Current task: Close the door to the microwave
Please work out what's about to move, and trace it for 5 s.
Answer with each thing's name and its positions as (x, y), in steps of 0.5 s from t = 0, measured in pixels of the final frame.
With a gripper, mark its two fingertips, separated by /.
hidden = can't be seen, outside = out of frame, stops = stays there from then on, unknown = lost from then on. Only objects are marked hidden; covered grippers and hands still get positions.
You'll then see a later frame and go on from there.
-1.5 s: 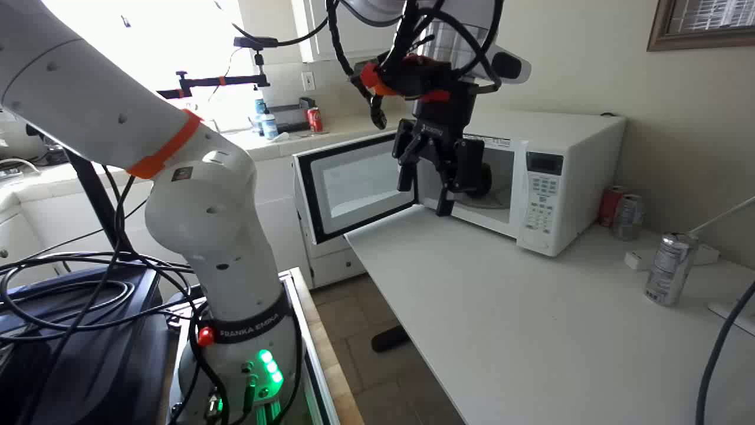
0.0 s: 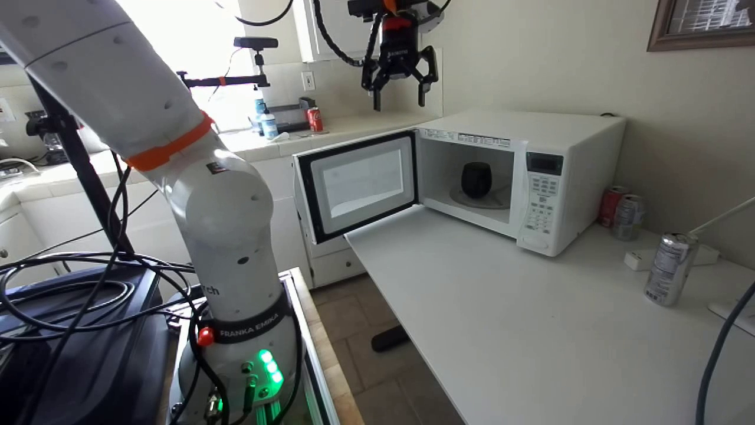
white microwave door: (361, 182) (361, 182) (361, 182) (361, 182) (361, 182) (361, 182) (361, 182) (362, 182) (366, 185) (381, 191) (398, 195)
gripper: (422, 105)/(381, 111) (419, 101)/(379, 108) (422, 110)/(389, 118) (403, 116)/(375, 124) (384, 119)/(359, 125) (377, 124)/(367, 128) (374, 123)/(374, 123) (371, 132)/(371, 132) (362, 142)/(362, 142) (367, 151)/(366, 151) (379, 160)/(379, 160)

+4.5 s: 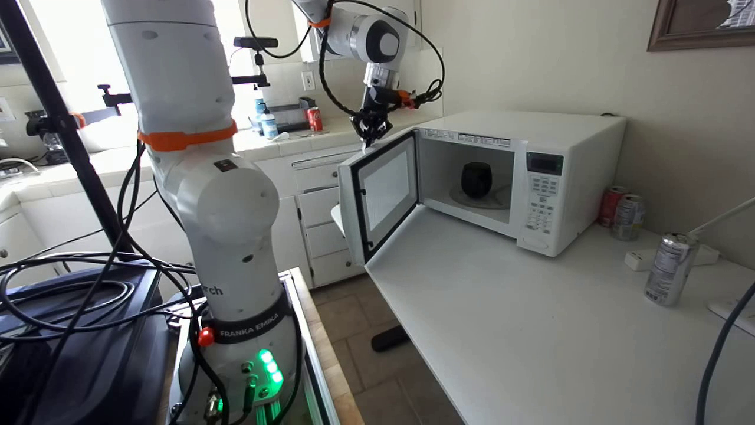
white microwave door: (382, 191) (399, 195) (419, 196) (428, 196) (429, 196) (438, 194) (465, 187) stops
gripper: (367, 152)/(367, 152) (380, 161)/(380, 161) (396, 167)/(396, 167) (417, 162)/(417, 162) (417, 162)/(417, 162) (434, 168)/(434, 169) (479, 178)/(479, 178) (502, 168)/(502, 168) (511, 165)/(511, 165) (501, 183)/(501, 183) (437, 219)/(432, 220)

